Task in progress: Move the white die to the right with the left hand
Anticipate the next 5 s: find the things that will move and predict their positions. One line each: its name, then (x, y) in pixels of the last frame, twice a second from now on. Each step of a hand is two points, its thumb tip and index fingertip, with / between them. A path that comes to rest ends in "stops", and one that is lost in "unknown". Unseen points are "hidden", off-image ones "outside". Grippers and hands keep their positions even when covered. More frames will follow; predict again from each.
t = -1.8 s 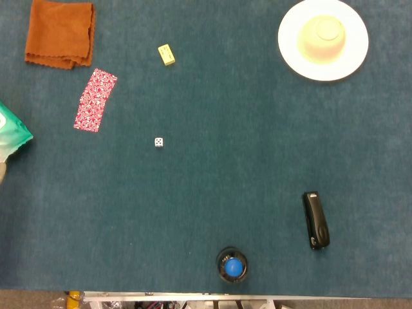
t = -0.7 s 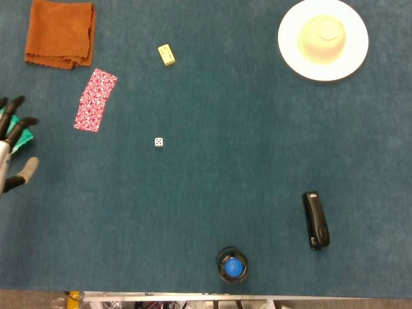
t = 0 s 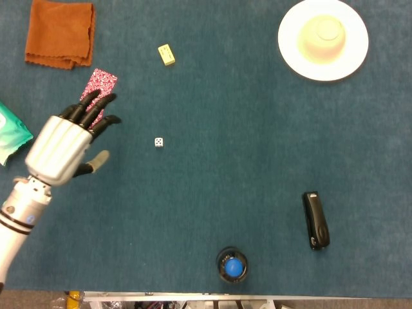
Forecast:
left robot hand: (107, 153)/(120, 121) (144, 153)/(156, 133) (163, 160)/(169, 148) (173, 155)/(179, 145) (168, 145)/(176, 134) (160, 142)/(167, 131) (155, 147)/(163, 135) (169, 157)/(171, 138) (162, 142)/(168, 124) (163, 149)/(169, 130) (161, 149)/(167, 131)

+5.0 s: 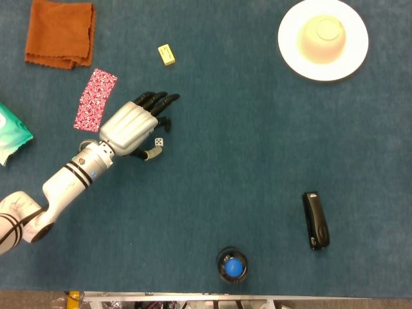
white die: (159, 142) (159, 142) (159, 143) (159, 142) (152, 135) (137, 126) (139, 150) (190, 157) (226, 140) stops
left robot hand: (161, 149)/(167, 131) (159, 150)/(164, 135) (158, 150)/(162, 138) (157, 147)/(162, 138) (151, 140)/(154, 130) (137, 131)/(140, 121) (124, 139)/(129, 114) (121, 145)/(130, 115) (119, 137)/(129, 110) (89, 98)/(93, 69) (26, 81)/(22, 50)

